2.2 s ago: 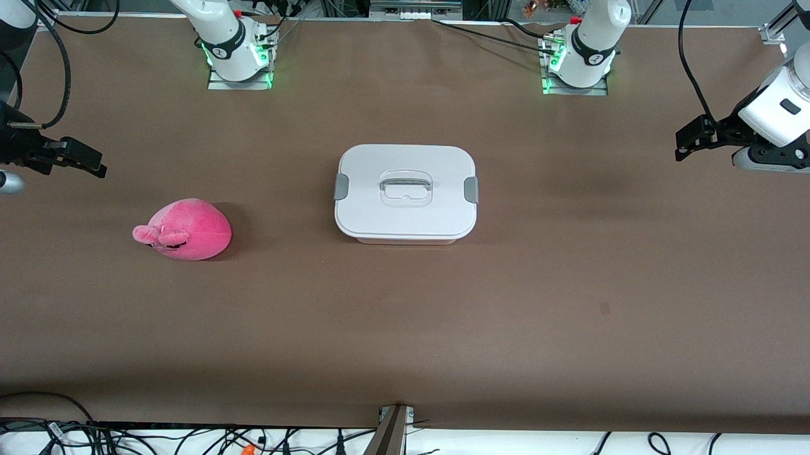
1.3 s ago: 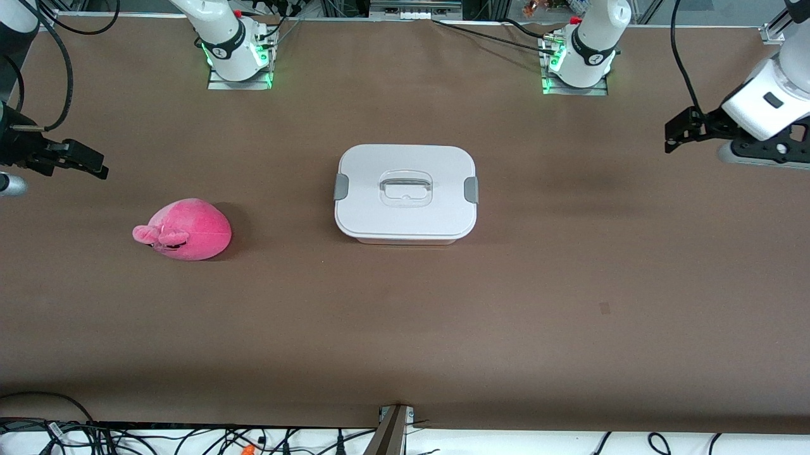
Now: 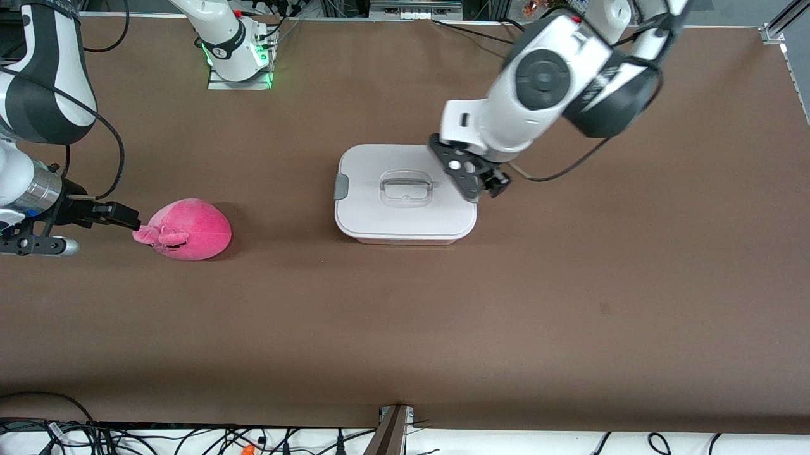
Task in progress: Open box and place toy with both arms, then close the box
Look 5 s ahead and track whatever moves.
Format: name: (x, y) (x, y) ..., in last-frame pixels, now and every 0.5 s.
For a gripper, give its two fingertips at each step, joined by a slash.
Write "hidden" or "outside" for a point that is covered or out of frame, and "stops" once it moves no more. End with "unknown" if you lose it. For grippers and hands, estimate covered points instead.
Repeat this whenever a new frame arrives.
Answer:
white box lid: (406, 191) (406, 191) (406, 191) (406, 191) (406, 191) (406, 191) (416, 177) (497, 184) (619, 205) (701, 206) (717, 198)
left gripper: (139, 227)/(138, 216) (140, 227)/(138, 216) (142, 227)/(140, 216) (148, 227)/(145, 216) (155, 229)/(152, 218) (168, 234)/(166, 222) (184, 239)/(183, 227) (192, 242)/(192, 231) (192, 243)/(191, 233) (184, 241)/(181, 234) (169, 232)/(167, 226)
right gripper: (494, 195)/(486, 186) (445, 197)/(441, 183) (416, 201)/(415, 184) (413, 201)/(412, 186) (411, 197)/(409, 184) (408, 194)/(408, 183) (419, 176)/(419, 168) (497, 185)/(496, 178) (619, 209)/(619, 202) (713, 205)/(713, 200) (730, 199)/(730, 193)

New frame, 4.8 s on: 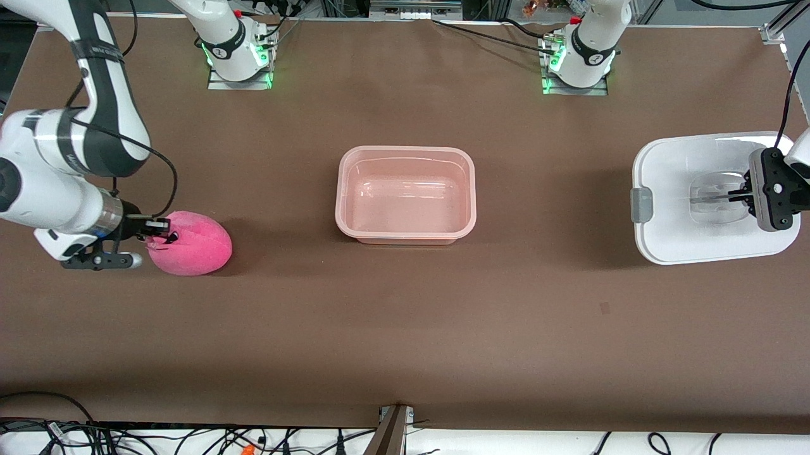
white box lid: (716, 198) (718, 198) (718, 198) (720, 198) (720, 198) (721, 198) (721, 198) (721, 198) (722, 198) (687, 202) (567, 192)
pink plush toy: (187, 243) (170, 220) (249, 206) (303, 191) (382, 173) (407, 169) (414, 171) (412, 176) (398, 195) (388, 202) (387, 202)
left gripper: (176, 239)/(173, 233) (161, 222)/(159, 217) (231, 208)/(230, 203) (277, 192)/(276, 186) (349, 174)/(348, 168) (376, 175)/(375, 169) (387, 179)/(387, 174) (389, 185)/(388, 179) (387, 196)/(376, 170) (345, 215)/(326, 182) (264, 228)/(252, 230)
right gripper: (729, 198)/(729, 192) (730, 200)/(730, 193) (730, 200)/(730, 193) (733, 200)/(733, 192) (734, 200)/(734, 192) (734, 200)/(734, 193) (734, 200)/(734, 193) (734, 200)/(734, 193) (735, 200)/(735, 193) (698, 203)/(698, 197) (567, 194)/(567, 187)

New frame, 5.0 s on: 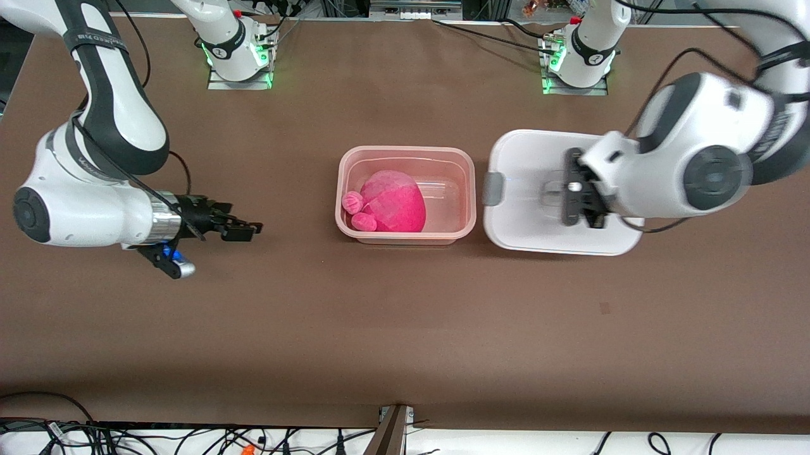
white box lid: (564, 192) (460, 191) (428, 191) (416, 197) (411, 196) (408, 195) stops
left gripper: (262, 229)/(251, 231) (156, 229)/(152, 221) (97, 236)/(92, 221) (82, 217)/(80, 199) (85, 179)/(83, 160) (87, 160)/(86, 140) (89, 158)/(87, 138) (91, 155)/(88, 136) (88, 156)/(86, 137) (88, 158)/(85, 139) (91, 162)/(89, 144)
right gripper: (564, 193)/(564, 187) (475, 209)/(473, 202) (436, 199)/(436, 191) (421, 199)/(421, 191) (414, 198)/(414, 190) (409, 196)/(409, 188) stops

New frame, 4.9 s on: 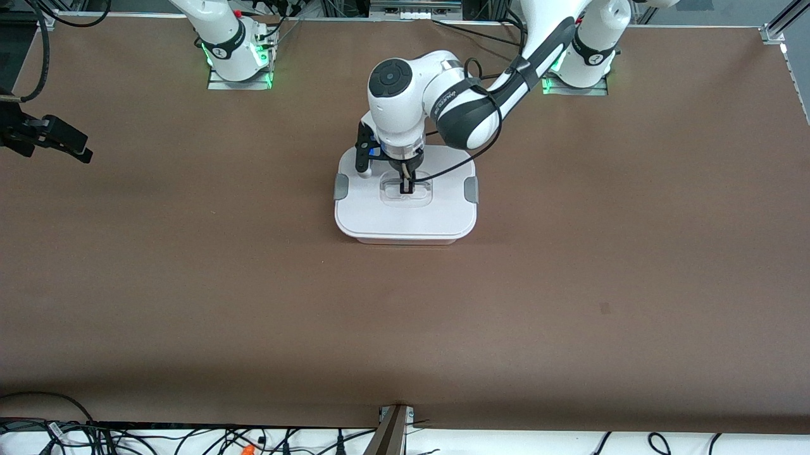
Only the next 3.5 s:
left gripper: (90, 161)/(87, 143) (95, 164)/(93, 148) (100, 170)/(98, 154) (104, 174)/(102, 158) stops
right gripper: (406, 193)/(406, 185) (410, 201)/(410, 184) (495, 187)/(499, 175) (580, 181)/(586, 167) (644, 187)/(647, 165) (667, 185)/(669, 163) (671, 165)/(672, 146) (670, 159)/(671, 140)

